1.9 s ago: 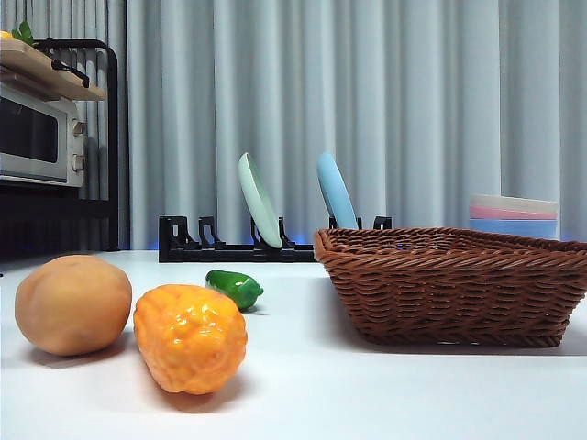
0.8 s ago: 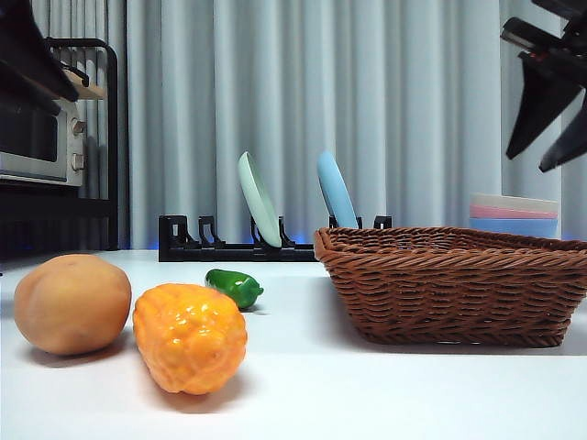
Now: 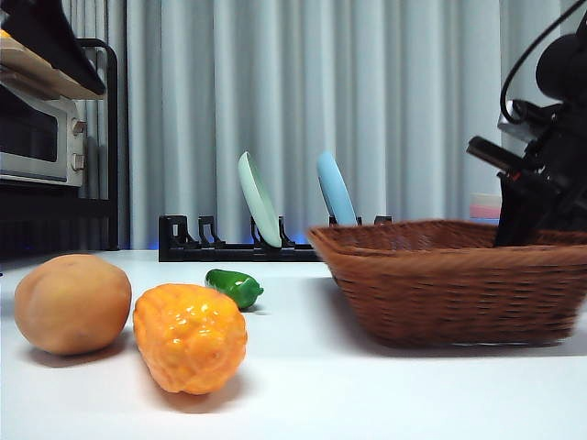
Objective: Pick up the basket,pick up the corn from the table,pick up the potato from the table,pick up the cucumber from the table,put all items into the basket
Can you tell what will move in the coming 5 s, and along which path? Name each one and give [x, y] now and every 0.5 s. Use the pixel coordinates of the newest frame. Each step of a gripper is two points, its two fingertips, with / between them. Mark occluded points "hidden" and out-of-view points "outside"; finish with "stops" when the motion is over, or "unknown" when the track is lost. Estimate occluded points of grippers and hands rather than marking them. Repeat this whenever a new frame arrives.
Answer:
brown wicker basket: [458, 280] [470, 193] [475, 152] [454, 152] [395, 163] [370, 159] [383, 160] [404, 162] [409, 164] [409, 164] [398, 169]
green toy cucumber: [233, 289] [233, 289] [228, 286] [218, 148] [255, 10] hidden hidden hidden hidden hidden hidden
tan potato: [73, 305] [73, 305] [73, 305] [73, 305] [73, 305] [73, 305] [73, 305] [73, 305] [73, 305] [71, 304] [127, 139]
orange toy corn: [190, 337] [190, 337] [190, 337] [190, 337] [190, 337] [190, 337] [190, 337] [190, 337] [190, 337] [197, 342] [201, 345]
left gripper: [26, 107]/[103, 93] [138, 214]/[204, 197] [199, 274]/[243, 268] [199, 145]/[232, 148] [242, 20]/[280, 14] [273, 98]/[336, 68] outside [18, 234]/[153, 229] [17, 254]/[145, 234] [27, 296]/[140, 289] [99, 157]/[176, 148]
right gripper: [491, 266]/[499, 269] [500, 177]/[508, 180] [504, 136]/[511, 138] [484, 135]/[491, 137] [425, 141]/[432, 143] [403, 137]/[411, 139] [417, 138]/[425, 141] [436, 140]/[443, 143] [439, 141]/[447, 144] [439, 141]/[447, 144] [427, 145]/[435, 148]

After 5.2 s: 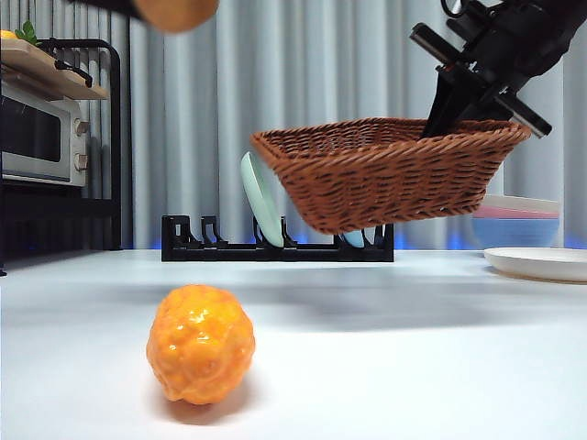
brown wicker basket: [388, 172] [361, 172] [363, 173] [390, 166] [410, 160] [410, 158] [410, 158] [382, 159] [341, 155] [334, 163] [328, 224]
tan potato: [175, 0] [284, 109] [289, 142] [319, 144] [339, 137] [339, 136] [338, 136] [307, 135] hidden hidden [258, 200]
orange toy corn: [201, 345] [201, 345] [201, 345] [201, 345] [201, 345] [201, 345] [186, 298] [160, 220] hidden [350, 113] [353, 182]
left gripper: [156, 23]/[206, 5] [266, 131]/[322, 109] [267, 147]/[333, 119] outside outside [113, 284]/[263, 231] [128, 317]/[264, 287] [124, 240]/[251, 223] outside [290, 111]/[349, 73] outside
right gripper: [417, 148]/[425, 151] [392, 148]/[399, 150] [394, 148]/[401, 151] [420, 145]/[428, 148] [443, 139]/[450, 142] [443, 138]/[450, 141] [444, 138]/[451, 141] [417, 137]/[425, 139] [380, 133]/[387, 135] [374, 142]/[382, 145] [374, 198]/[391, 201]

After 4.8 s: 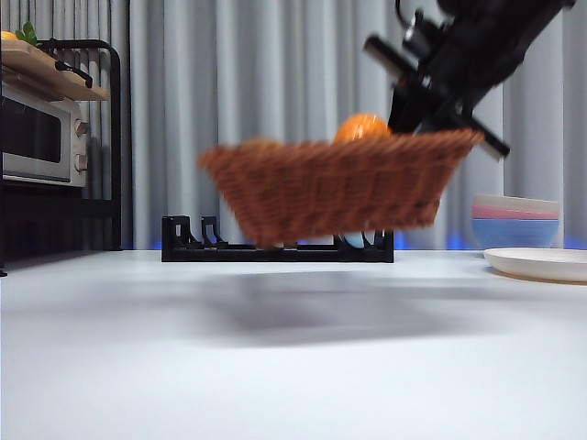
brown wicker basket: [338, 187] [310, 286] stops
tan potato: [260, 168] [255, 254] stops
orange toy corn: [363, 141] [336, 251] [327, 258] stops
right gripper: [380, 163]/[387, 166] [366, 252]/[397, 258] [421, 107]/[452, 121] outside outside outside outside outside outside outside outside

